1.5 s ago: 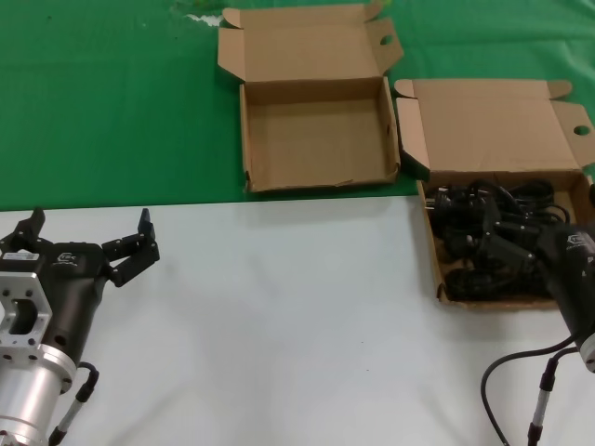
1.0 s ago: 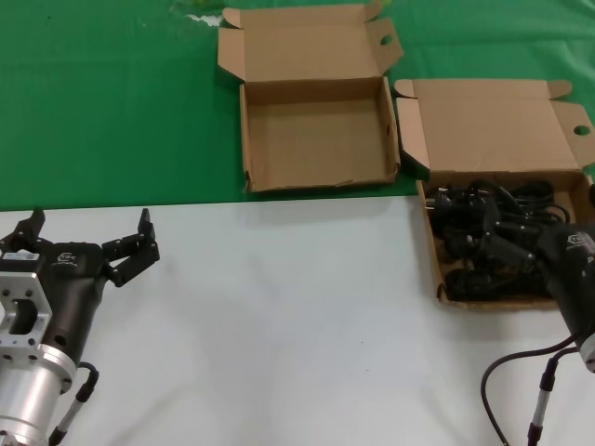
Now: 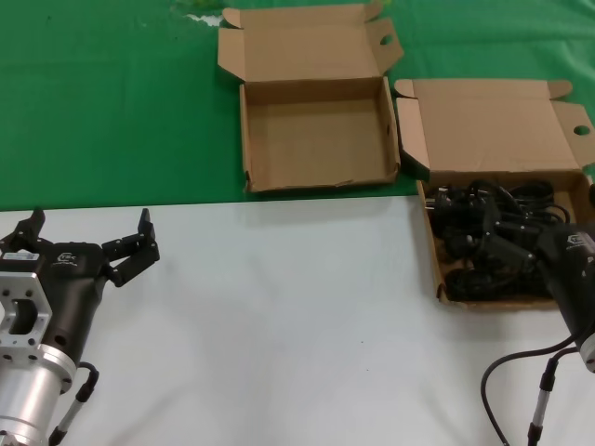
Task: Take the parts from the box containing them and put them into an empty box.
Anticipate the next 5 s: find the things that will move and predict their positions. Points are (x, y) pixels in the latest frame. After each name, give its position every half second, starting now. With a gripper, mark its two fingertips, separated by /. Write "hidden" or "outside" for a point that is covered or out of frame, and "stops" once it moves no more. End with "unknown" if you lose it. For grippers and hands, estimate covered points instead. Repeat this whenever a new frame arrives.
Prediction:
black bundled power cord: (502, 216) (502, 216) (502, 216) (502, 216) (502, 216) (502, 216) (502, 216) (503, 216) (507, 213) (516, 207) (515, 157)
robot's left gripper: (41, 208)/(144, 210) (43, 207)/(143, 209) (56, 202)/(134, 203) (77, 196)/(117, 197) (93, 194)/(104, 195) stops
robot's right gripper: (494, 201)/(593, 189) (492, 210)/(591, 194) (502, 224)/(591, 175) (538, 261)/(584, 174) (538, 254)/(563, 165) (533, 265)/(553, 178) (530, 269)/(548, 190) (533, 262)/(546, 202) (535, 244)/(542, 216) (546, 228)/(549, 214) (542, 169)/(546, 154)

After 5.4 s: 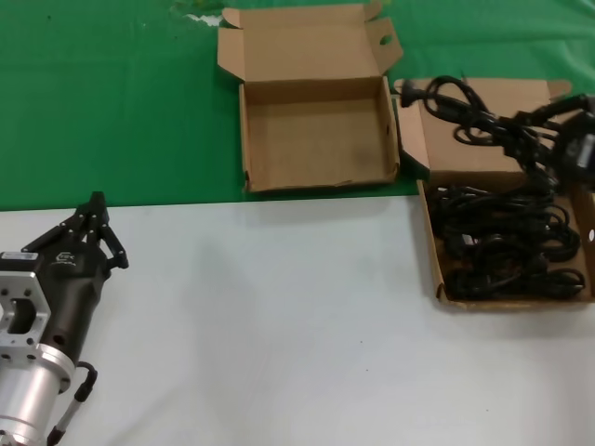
black bundled power cord: (482, 125) (395, 106) (346, 108) (319, 111) (322, 123) (326, 134) stops
robot's left gripper: (95, 194)/(101, 194) (95, 194)/(101, 194) (95, 194)/(101, 194) (95, 194)/(101, 194) (95, 194)/(101, 194) (95, 194)/(101, 194) (95, 194)/(101, 194) (95, 194)/(101, 194) (89, 195)/(107, 195) (75, 197)/(119, 197) (54, 203)/(136, 204)
robot's right gripper: (502, 140)/(506, 124) (423, 121)/(425, 106) (359, 121)/(359, 107) (342, 119)/(343, 106) (338, 133)/(339, 118) (341, 133)/(343, 107) (350, 108)/(360, 49) (352, 97)/(369, 17) (366, 115)/(395, 30) (394, 141)/(442, 68) (423, 165)/(489, 106)

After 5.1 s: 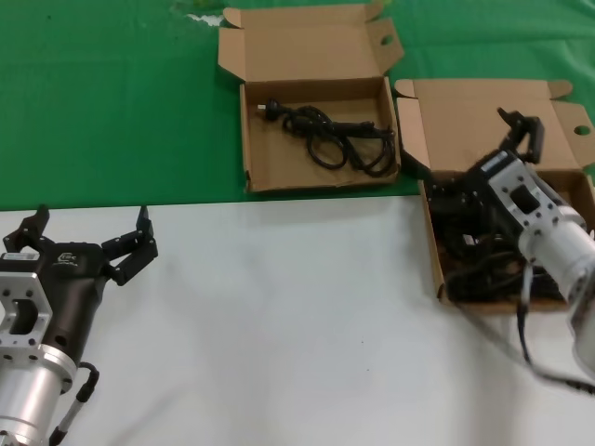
robot's right gripper: (428, 169)/(498, 114) (458, 188)/(543, 150) (488, 201)/(585, 184) (496, 202)/(593, 190) stops

